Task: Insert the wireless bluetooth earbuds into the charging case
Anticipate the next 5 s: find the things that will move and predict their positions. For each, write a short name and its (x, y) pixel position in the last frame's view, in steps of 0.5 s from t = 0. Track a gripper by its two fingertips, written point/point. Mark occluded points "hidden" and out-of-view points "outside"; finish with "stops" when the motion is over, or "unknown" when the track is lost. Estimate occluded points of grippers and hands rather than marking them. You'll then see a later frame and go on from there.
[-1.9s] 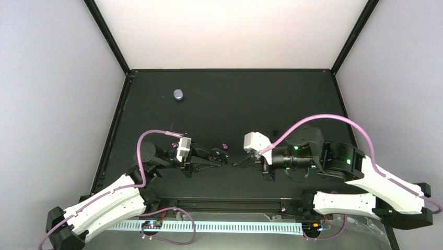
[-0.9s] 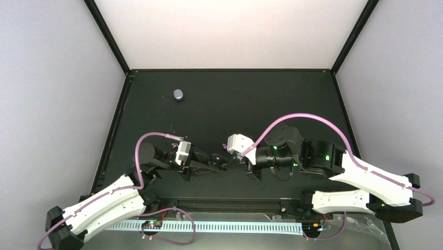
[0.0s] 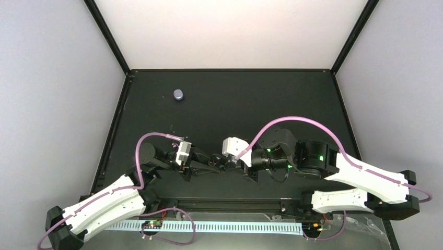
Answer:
black earbud: hidden hidden (276, 133) (276, 133) (276, 133) (276, 133) (276, 133) (276, 133) (275, 132) (272, 133) (264, 138)
right gripper: (221, 164)/(221, 167) (226, 162)/(227, 169) (235, 151)/(236, 161) (250, 140)/(252, 151) (265, 129)/(268, 141) (272, 124)/(276, 135) (272, 122)/(276, 133) (271, 122)/(276, 132) (270, 123)/(274, 132) (268, 126)/(270, 135) (261, 132)/(262, 142)

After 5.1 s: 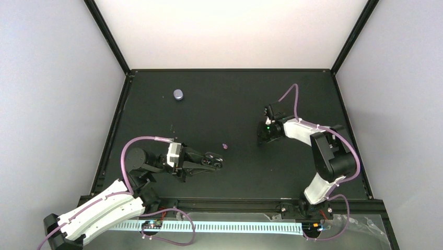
black earbud: (262, 140) (260, 142) (258, 145) (258, 146) (258, 146) (258, 146) (253, 143) (248, 139) stops
right gripper: (259, 134)/(260, 144) (256, 137)/(259, 146) (252, 140)/(258, 147) (250, 141)/(256, 147) (252, 144)/(259, 149) (251, 145)/(258, 149) (247, 141)/(253, 146) (244, 135)/(250, 139) (246, 133)/(253, 135) (241, 132)/(249, 135) (236, 132)/(246, 135)

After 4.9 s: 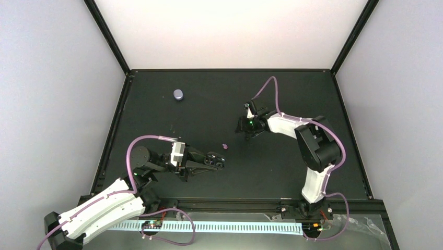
right gripper: (236, 132)/(246, 135) (237, 129)/(246, 130) (237, 135)/(246, 137) (238, 135)/(247, 137) (241, 136)/(250, 137) (246, 135)/(253, 137) stops

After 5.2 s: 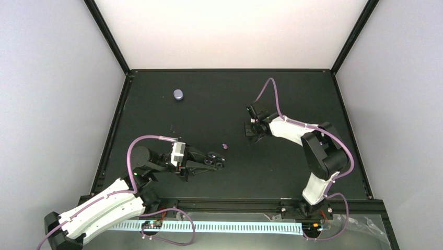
black earbud: (250, 138) (249, 132) (243, 138) (229, 158) (217, 164) (212, 163) stops
right gripper: (247, 137)/(252, 138) (247, 131)/(251, 133) (242, 136)/(243, 139) (229, 156)/(230, 159) (216, 162)/(217, 165) (211, 162)/(213, 164) (211, 162)/(213, 165) (210, 162)/(213, 165) (215, 154)/(218, 163) (227, 141)/(230, 147) (226, 142)/(229, 149)

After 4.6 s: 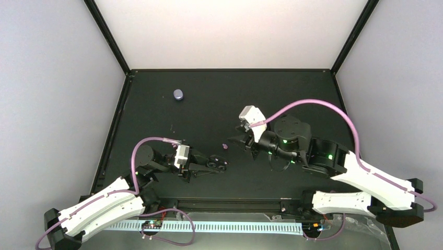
black charging case: (217, 163) (217, 163) (217, 164) (217, 164) (216, 164) (217, 140) (232, 121) (237, 116) stops
left gripper: (217, 164)/(219, 172) (217, 164)/(219, 172) (217, 164)/(219, 172) (217, 164)/(219, 172) (217, 164)/(219, 171) (219, 138)/(221, 146) (232, 117)/(232, 126) (237, 111)/(237, 121) (239, 110)/(239, 123) (210, 92)/(211, 102) (190, 84)/(183, 93)
right gripper: (228, 139)/(232, 143) (225, 143)/(228, 150) (223, 144)/(222, 156) (223, 144)/(220, 156) (224, 143)/(220, 155) (260, 125)/(249, 133) (263, 141)/(250, 146) (267, 146)/(254, 149) (270, 145)/(256, 149) (268, 145)/(255, 149) (266, 145)/(253, 149)

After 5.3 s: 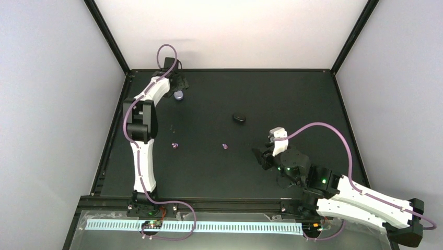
lavender charging case: (178, 95) (178, 95) (178, 95) (179, 96) (180, 103) (195, 133) (207, 154) stops
left gripper: (186, 85)/(171, 93) (186, 87)/(171, 94) (186, 89)/(172, 95) (185, 94)/(174, 97) (185, 101)/(175, 104) (199, 130)/(190, 133) (212, 149)/(202, 153) (208, 139)/(194, 149) (196, 127)/(187, 144) (193, 132)/(183, 152) (193, 132)/(183, 152)
right gripper: (264, 144)/(252, 149) (263, 142)/(250, 147) (264, 142)/(250, 145) (266, 142)/(251, 145) (266, 142)/(253, 145) (266, 145)/(253, 150) (265, 149)/(252, 154) (250, 151)/(245, 159) (223, 153)/(231, 165) (213, 150)/(220, 160) (204, 149)/(210, 160)

